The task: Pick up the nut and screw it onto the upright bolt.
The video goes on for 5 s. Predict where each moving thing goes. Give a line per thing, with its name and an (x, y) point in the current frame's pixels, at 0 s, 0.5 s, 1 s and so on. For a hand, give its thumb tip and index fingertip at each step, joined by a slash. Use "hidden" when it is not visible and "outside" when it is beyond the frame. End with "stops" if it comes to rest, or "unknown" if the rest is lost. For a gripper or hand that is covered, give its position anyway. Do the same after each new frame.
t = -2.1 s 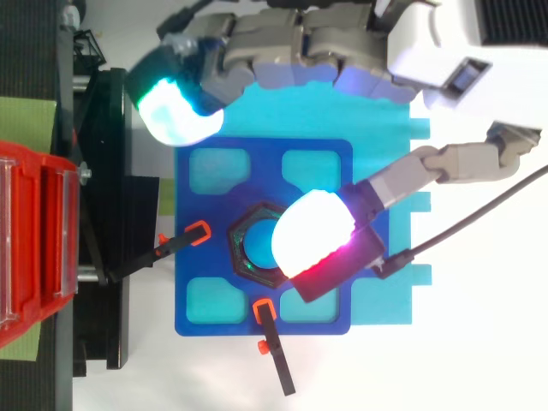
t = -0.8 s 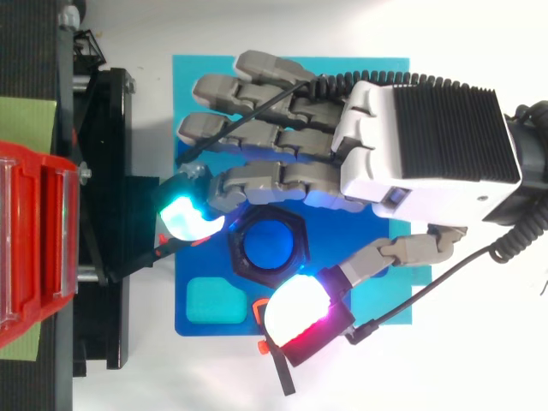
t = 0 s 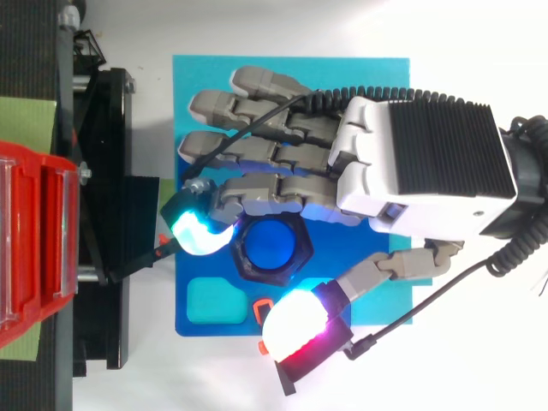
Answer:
five-fingered robot hand: (275, 335)/(199, 247) (277, 327)/(205, 243) (282, 308)/(218, 228) (295, 280)/(253, 207) (308, 260)/(289, 197) (308, 249)/(293, 189) (286, 244)/(248, 172) (246, 268)/(157, 171) (246, 319)/(150, 233) (251, 353)/(166, 272) (258, 355)/(186, 277)

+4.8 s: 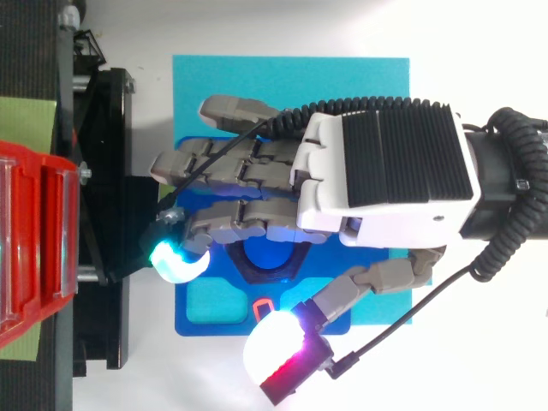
five-fingered robot hand: (256, 356)/(179, 277) (260, 354)/(198, 277) (261, 336)/(200, 257) (260, 331)/(204, 255) (260, 325)/(209, 252) (274, 312)/(230, 233) (292, 299)/(250, 222) (313, 293)/(252, 219) (329, 289)/(264, 212) (355, 270)/(346, 212) (375, 262)/(369, 199)

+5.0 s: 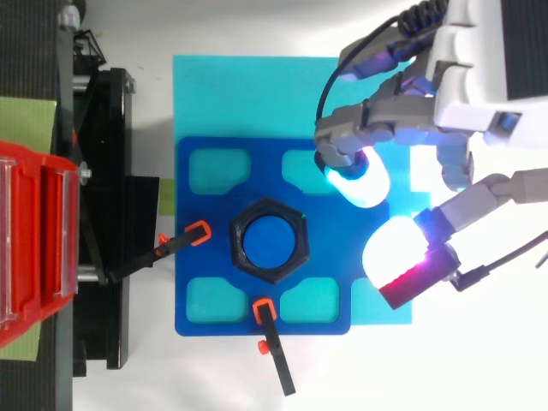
five-fingered robot hand: (375, 262)/(369, 199) (300, 220)/(247, 116) (276, 285)/(208, 173) (253, 350)/(169, 229) (252, 344)/(149, 231) (260, 348)/(147, 240) (269, 340)/(166, 239) (274, 338)/(183, 244) (275, 343)/(198, 255) (280, 338)/(206, 254) (291, 313)/(218, 232)

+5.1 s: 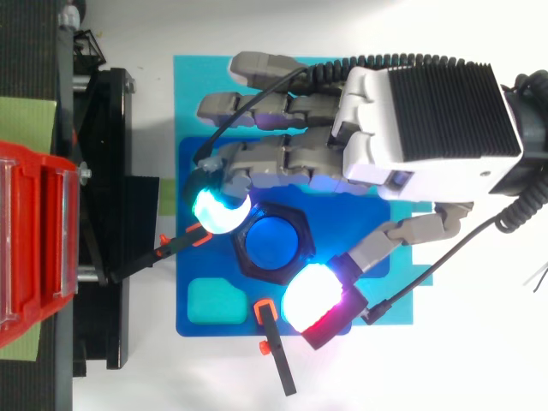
five-fingered robot hand: (294, 307)/(220, 227) (309, 293)/(253, 219) (325, 280)/(285, 211) (322, 281)/(276, 206) (293, 304)/(202, 206) (271, 326)/(150, 213) (281, 339)/(176, 242) (288, 337)/(191, 245) (292, 332)/(202, 248) (295, 321)/(215, 239) (300, 304)/(233, 219)

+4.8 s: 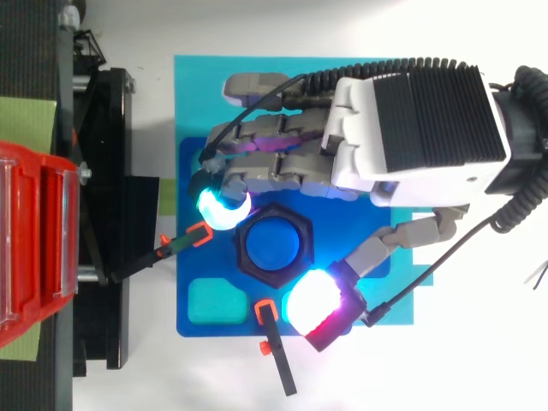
five-fingered robot hand: (297, 310)/(223, 223) (305, 295)/(247, 213) (312, 286)/(257, 204) (312, 298)/(216, 207) (312, 309)/(174, 209) (310, 325)/(179, 236) (307, 341)/(196, 270) (298, 331)/(192, 265) (292, 325)/(192, 261) (293, 322)/(196, 257) (296, 313)/(201, 250)

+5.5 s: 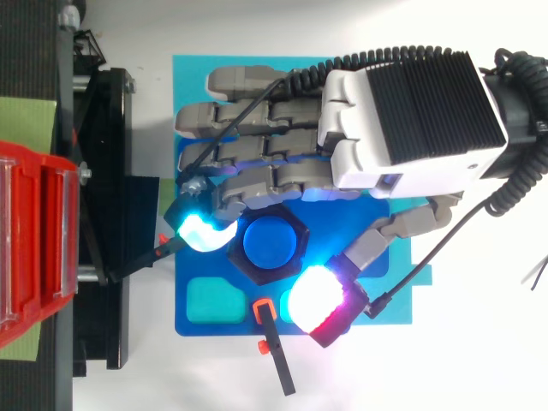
five-fingered robot hand: (299, 307)/(205, 245) (308, 283)/(226, 221) (326, 247)/(266, 192) (330, 236)/(253, 176) (330, 231)/(224, 163) (322, 253)/(209, 183) (310, 292)/(202, 223) (313, 306)/(208, 240) (313, 300)/(211, 237) (310, 295)/(209, 233) (308, 291)/(206, 231)

